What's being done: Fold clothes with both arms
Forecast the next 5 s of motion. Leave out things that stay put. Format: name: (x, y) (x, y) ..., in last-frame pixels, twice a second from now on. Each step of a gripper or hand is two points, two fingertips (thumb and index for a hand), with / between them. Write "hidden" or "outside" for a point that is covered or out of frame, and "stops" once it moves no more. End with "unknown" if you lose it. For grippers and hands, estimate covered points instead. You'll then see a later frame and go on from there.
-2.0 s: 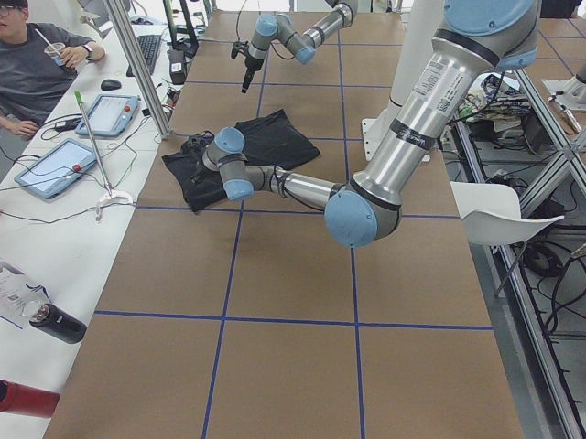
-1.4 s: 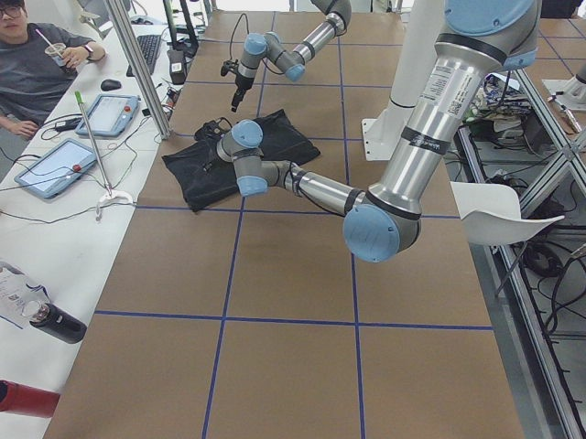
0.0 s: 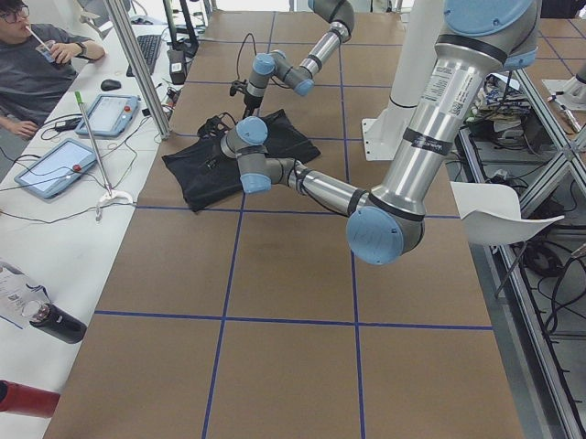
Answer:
black garment: (241, 158) (241, 158) (251, 155) (263, 151) (271, 148) (275, 144) stops
hand on the left: (35, 123)/(38, 129) (35, 123)/(38, 129) (35, 123)/(38, 129) (35, 123)/(38, 129) (33, 95)/(37, 102) (29, 53)/(35, 61) (31, 80)/(37, 86) (34, 108)/(38, 114) (35, 123)/(39, 129) stops
robot's left gripper: (202, 169)/(219, 155) (202, 170)/(219, 155) (203, 171)/(220, 156) (204, 173)/(221, 158) (210, 179)/(226, 163) (211, 181)/(227, 165) (213, 183)/(228, 167) (215, 184)/(229, 167) stops
robot's right gripper: (244, 129)/(247, 122) (246, 126)/(246, 125) (254, 119)/(254, 119) (281, 118)/(281, 118) (303, 117)/(303, 116) (299, 111)/(299, 110) (298, 110)/(298, 107) (297, 108)/(298, 96) (318, 115)/(316, 102) (330, 117)/(326, 107) (334, 117)/(330, 109)

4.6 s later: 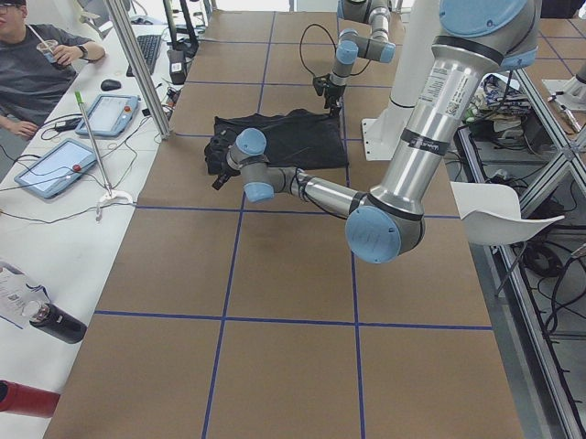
plastic drink cup with straw: (49, 50) (48, 51) (47, 52) (46, 52) (46, 53) (46, 53) (60, 52) (75, 51) (89, 50) (99, 49) (107, 49)
hand on the right: (59, 46)/(51, 51) (57, 45)/(49, 51) (56, 45)/(48, 51) (55, 45)/(47, 51) (54, 44)/(46, 51) (53, 44)/(46, 50) (66, 43)/(60, 49) (80, 43)/(74, 49) (93, 42)/(88, 48) (89, 41)/(90, 49) (83, 40)/(91, 50)
robot's right gripper: (331, 117)/(327, 108) (334, 117)/(330, 110) (334, 115)/(333, 113) (332, 113)/(332, 113) (332, 109)/(332, 109) (344, 112)/(344, 112) (341, 115)/(340, 108) (323, 115)/(321, 101) (316, 118)/(314, 103) (314, 118)/(312, 103) (307, 110)/(305, 95)

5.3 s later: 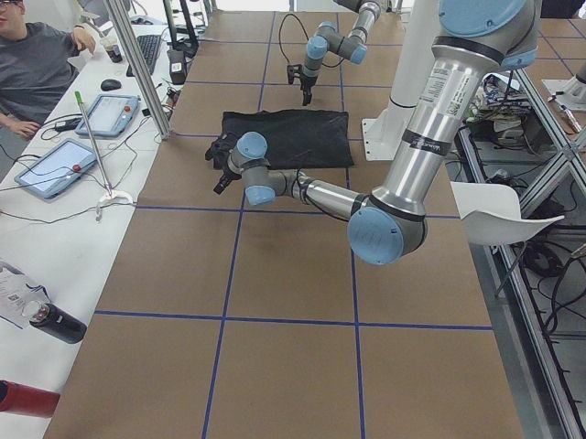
black garment: (285, 141) (285, 141) (285, 141) (285, 141) (282, 137) (279, 133) stops
hand on the right: (80, 39)/(92, 51) (97, 36)/(103, 40) (89, 46)/(93, 52) (77, 57)/(80, 67) outside outside outside (72, 66)/(77, 75) (75, 66)/(78, 75) (77, 67)/(79, 74) outside
robot's left gripper: (219, 189)/(232, 172) (219, 188)/(233, 171) (220, 188)/(234, 171) (220, 189)/(234, 172) (221, 189)/(235, 172) (222, 190)/(235, 173) (222, 188)/(236, 171) (230, 171)/(241, 153) (267, 152)/(273, 132) (306, 151)/(308, 132) (329, 158)/(329, 139)
robot's right gripper: (305, 104)/(303, 90) (294, 102)/(293, 88) (273, 111)/(274, 96) (263, 118)/(264, 103) (261, 115)/(262, 99) (256, 105)/(257, 89) (261, 98)/(261, 84) (265, 88)/(264, 74) (284, 77)/(285, 66) (304, 79)/(305, 69) (311, 80)/(311, 69)

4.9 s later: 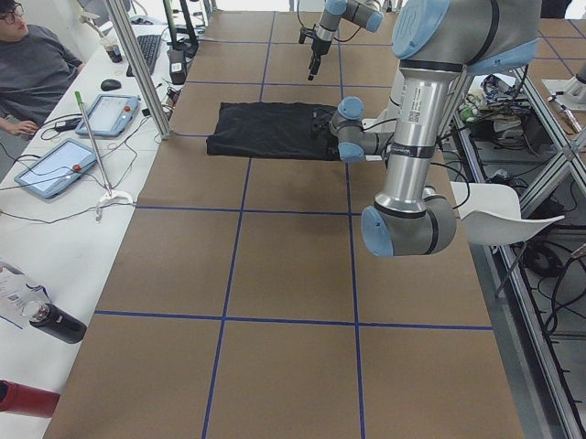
robot's left gripper: (325, 157)/(326, 138) (335, 158)/(335, 141) (336, 155)/(335, 146) (336, 157)/(335, 148) (337, 158)/(337, 148) (337, 157)/(337, 148) (337, 154)/(337, 153) (337, 151)/(337, 151) stops
robot's right gripper: (310, 80)/(311, 69) (310, 80)/(311, 69) (310, 80)/(311, 69) (310, 80)/(311, 69) (310, 80)/(311, 70) (310, 80)/(311, 70) (310, 80)/(311, 70) (311, 81)/(311, 71) (317, 91)/(321, 82) (324, 105)/(329, 97) (325, 110)/(330, 103)

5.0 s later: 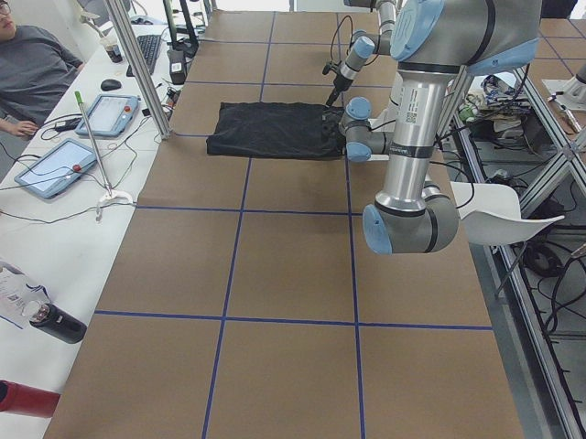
black garment: (277, 131) (277, 131) (277, 131) (277, 131) (277, 131) (283, 130) (290, 129) (297, 128) (293, 128) (288, 129) (285, 129)
robot's left gripper: (337, 149)/(337, 149) (337, 149)/(337, 149) (337, 149)/(337, 148) (337, 149)/(337, 148) (337, 148)/(337, 148) (340, 137)/(339, 137) (349, 118)/(349, 118) (345, 117)/(345, 117) (312, 124)/(312, 124) (288, 122)/(288, 122) (272, 125)/(272, 125)
robot's right gripper: (325, 110)/(330, 103) (327, 113)/(332, 106) (327, 116)/(331, 110) (327, 115)/(328, 114) (325, 114)/(326, 114) (321, 108)/(322, 108) (341, 93)/(342, 92) (343, 88)/(344, 88) (321, 89)/(321, 88) (303, 88)/(304, 88) (293, 91)/(293, 91)

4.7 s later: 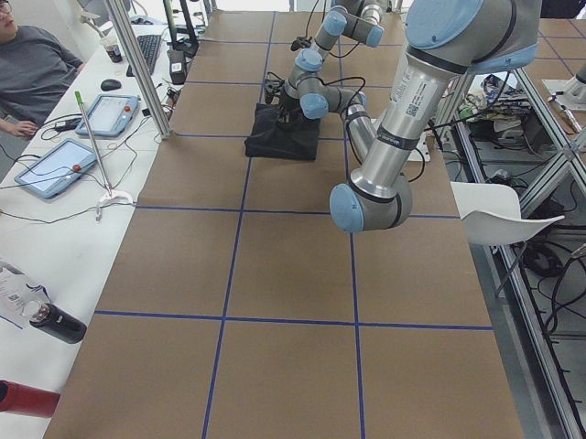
black garment: (286, 129) (283, 129) (281, 130) (279, 129) (277, 129) stops
hand on the left: (34, 123)/(38, 128) (34, 123)/(38, 128) (34, 123)/(38, 128) (34, 123)/(38, 128) (30, 112)/(35, 118) (22, 91)/(27, 99) outside outside outside outside outside
robot's left gripper: (279, 122)/(279, 122) (266, 128)/(266, 128) (258, 133)/(258, 133) (253, 143)/(253, 142) (253, 142)/(253, 142) (251, 141)/(251, 141) (250, 141)/(250, 141) (247, 144)/(251, 131) (243, 151)/(251, 134) stops
robot's right gripper: (297, 89)/(297, 89) (288, 93)/(288, 93) (277, 100)/(278, 100) (270, 104)/(271, 104) (268, 103)/(269, 103) (267, 102)/(267, 101) (265, 100)/(266, 100) (262, 97)/(267, 89) (272, 107)/(278, 96) (284, 121)/(287, 115) (271, 124)/(271, 124)

